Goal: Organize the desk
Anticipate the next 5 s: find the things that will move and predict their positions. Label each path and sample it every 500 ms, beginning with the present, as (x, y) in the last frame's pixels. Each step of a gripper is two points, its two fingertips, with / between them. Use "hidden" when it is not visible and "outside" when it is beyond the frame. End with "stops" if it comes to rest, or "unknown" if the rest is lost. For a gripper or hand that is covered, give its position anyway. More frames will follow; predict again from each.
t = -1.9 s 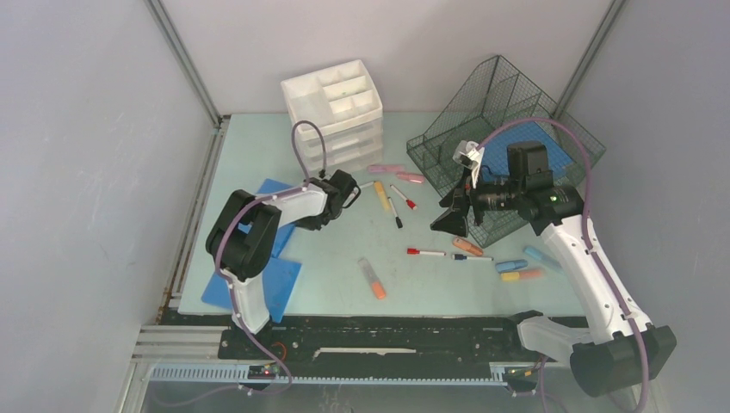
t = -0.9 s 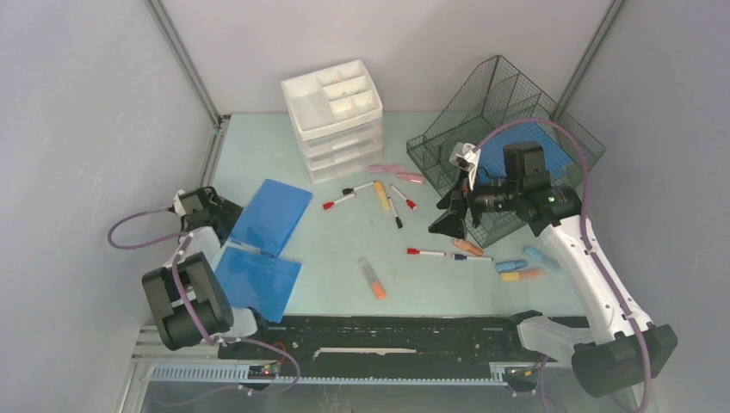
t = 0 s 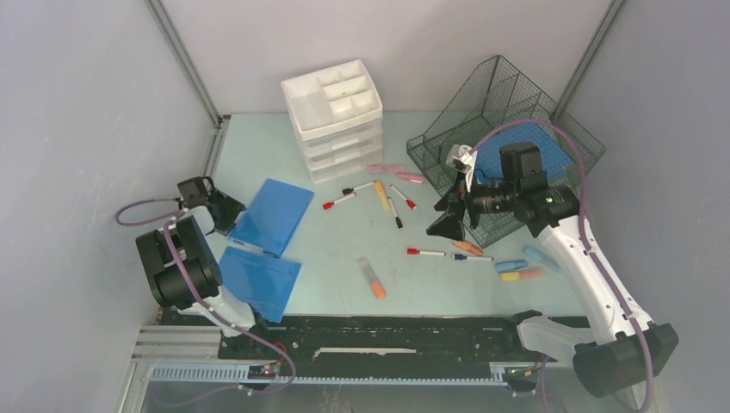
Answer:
blue folder: (271, 218) (290, 218) (297, 219) (302, 219) (306, 218) (304, 215) (306, 215) (324, 221) (329, 218) stops
robot's left gripper: (236, 223)/(245, 208) (260, 231)/(269, 219) (270, 240)/(280, 226) (275, 240)/(281, 232) (283, 233)/(283, 233) (282, 222)/(282, 222) (287, 226)/(287, 226) (305, 229)/(305, 229) (310, 228)/(310, 228) (309, 227)/(309, 227) (307, 229)/(306, 222)
robot's right gripper: (427, 230)/(434, 208) (416, 238)/(421, 218) (397, 247)/(402, 232) (394, 249)/(400, 233) (394, 249)/(400, 233) (394, 251)/(399, 234) (394, 253)/(397, 236) (384, 276)/(381, 247) (349, 284)/(344, 249) (349, 259)/(350, 240) (353, 240)/(353, 234)

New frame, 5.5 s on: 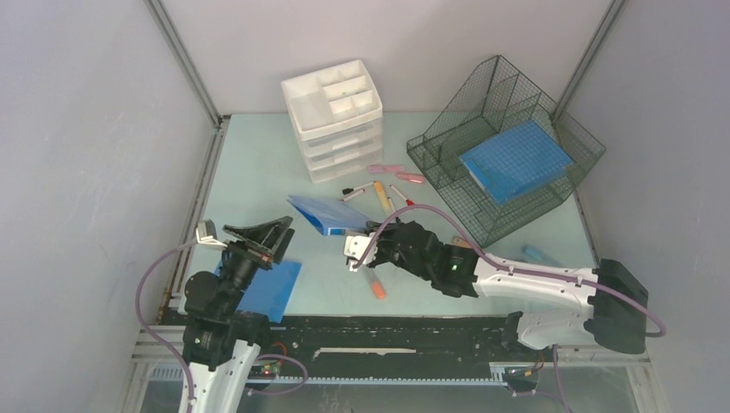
blue folder: (332, 216) (336, 219) (338, 225) (338, 224) (346, 220) (359, 227) (372, 239) (385, 252) (396, 252) (402, 233) (402, 224)
robot's left gripper: (293, 229)/(291, 216) (311, 234)/(308, 215) (321, 226)/(321, 216) (321, 221)/(321, 221) (317, 223)/(317, 223) (342, 231)/(342, 231) (377, 254)/(377, 254) (377, 259)/(377, 259) (365, 246)/(371, 258) (329, 236)/(343, 255) (354, 247)/(363, 263)
robot's right gripper: (367, 229)/(368, 223) (370, 233)/(371, 226) (367, 237)/(368, 231) (368, 245)/(368, 235) (384, 276)/(372, 242) (423, 227)/(426, 192) (421, 233)/(422, 203) (410, 249)/(406, 226) (407, 239)/(407, 239) (422, 214)/(422, 214) (426, 209)/(426, 209)

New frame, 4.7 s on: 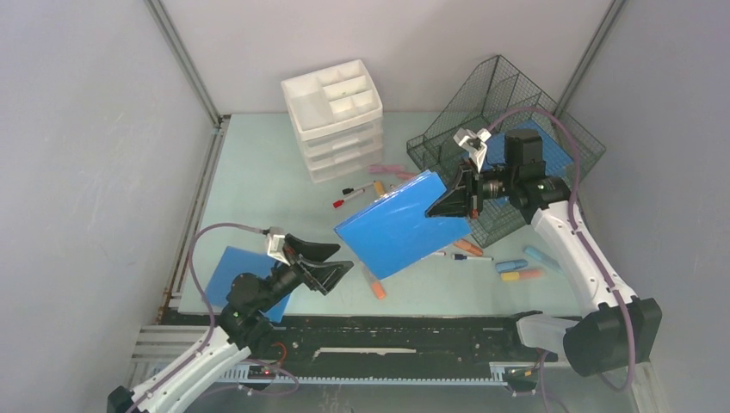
blue folder: (403, 225) (402, 224) (403, 222) (384, 216) (382, 218) (407, 226) (422, 226) (432, 223) (439, 218) (452, 209) (467, 195)
robot's left gripper: (340, 245)/(352, 261) (367, 244)/(371, 257) (383, 247)/(383, 250) (362, 243)/(362, 244) (362, 244)/(361, 245) (394, 244)/(395, 243) (410, 241)/(411, 240) (418, 239)/(419, 237) (423, 234)/(424, 233) (438, 220)/(438, 218) (456, 206)/(457, 204)
robot's right gripper: (426, 211)/(426, 211) (424, 209)/(424, 209) (423, 206)/(423, 206) (431, 207)/(432, 190) (469, 195)/(479, 176) (483, 195)/(496, 179) (483, 195)/(495, 179) (482, 195)/(495, 179) stops

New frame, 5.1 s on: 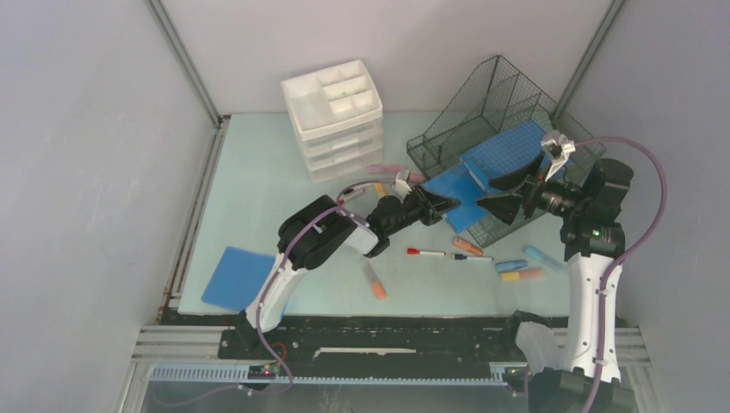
blue folder: (471, 192) (470, 193) (469, 195) (474, 191) (483, 184) (486, 180) (483, 181) (482, 181) (489, 178) (499, 174) (502, 172)
robot's left gripper: (459, 204)/(460, 202) (459, 206)/(463, 198) (444, 214)/(454, 203) (452, 204)/(454, 201) (466, 194)/(468, 190) (463, 199)/(472, 187) (450, 206)/(463, 195) (418, 218)/(435, 213) (349, 223)/(375, 220) (304, 248)/(331, 241) (296, 254)/(322, 247)
robot's right gripper: (477, 199)/(488, 181) (475, 200)/(486, 182) (474, 200)/(486, 182) (472, 201)/(485, 182) (470, 202)/(482, 183) (470, 202)/(482, 183) (468, 203)/(480, 184) (465, 205)/(478, 186) (436, 217)/(443, 205) (428, 218)/(428, 218) (443, 215)/(464, 201)

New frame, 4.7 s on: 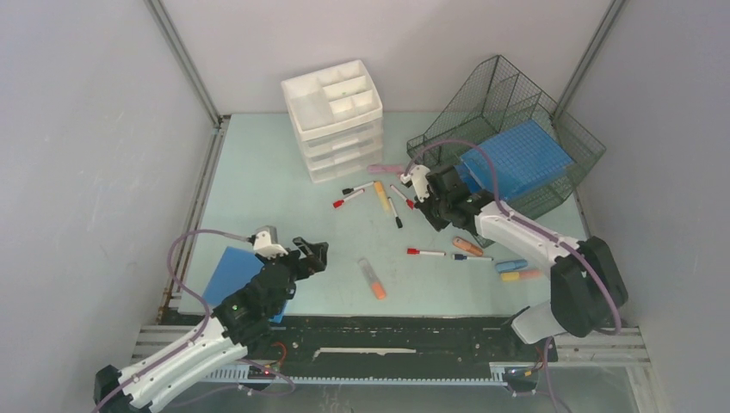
robot's left gripper: (299, 251)/(325, 243) (296, 255)/(322, 247) (292, 258)/(321, 251) (288, 265)/(318, 258) (287, 278)/(306, 276) (290, 275)/(298, 274) (299, 269)/(299, 269) (315, 250)/(318, 250) (288, 280)/(304, 279) (290, 278)/(300, 277) (292, 278)/(294, 277)
robot's right gripper: (432, 217)/(432, 217) (445, 213)/(470, 196) (434, 220)/(458, 201) (425, 232)/(444, 211) (422, 232)/(441, 210) (422, 233)/(440, 211) (422, 231)/(439, 209) stops

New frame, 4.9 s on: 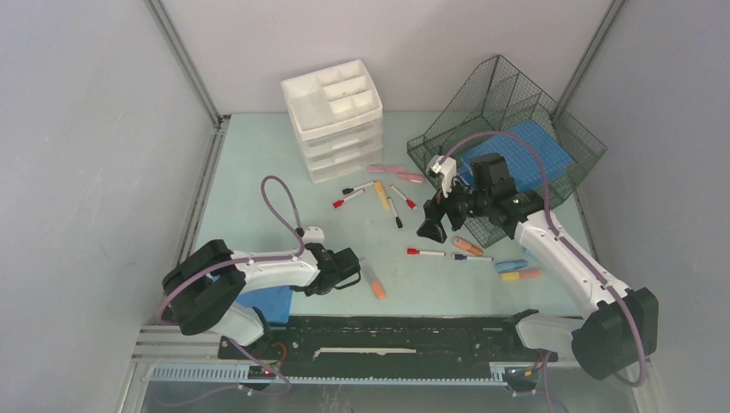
blue folder: (251, 290) (254, 289) (258, 287) (259, 286) (259, 286) (259, 286) (258, 282) (253, 275) (254, 272) (255, 269) (254, 265)
robot's left gripper: (292, 278)/(294, 278) (313, 257)/(313, 257) (330, 240)/(333, 240) (313, 282)/(323, 280) (299, 310)/(311, 309) (295, 316)/(311, 314) (294, 311)/(309, 307) (296, 276)/(309, 269) (305, 251)/(324, 247) (278, 227)/(306, 234) (289, 228)/(309, 246)

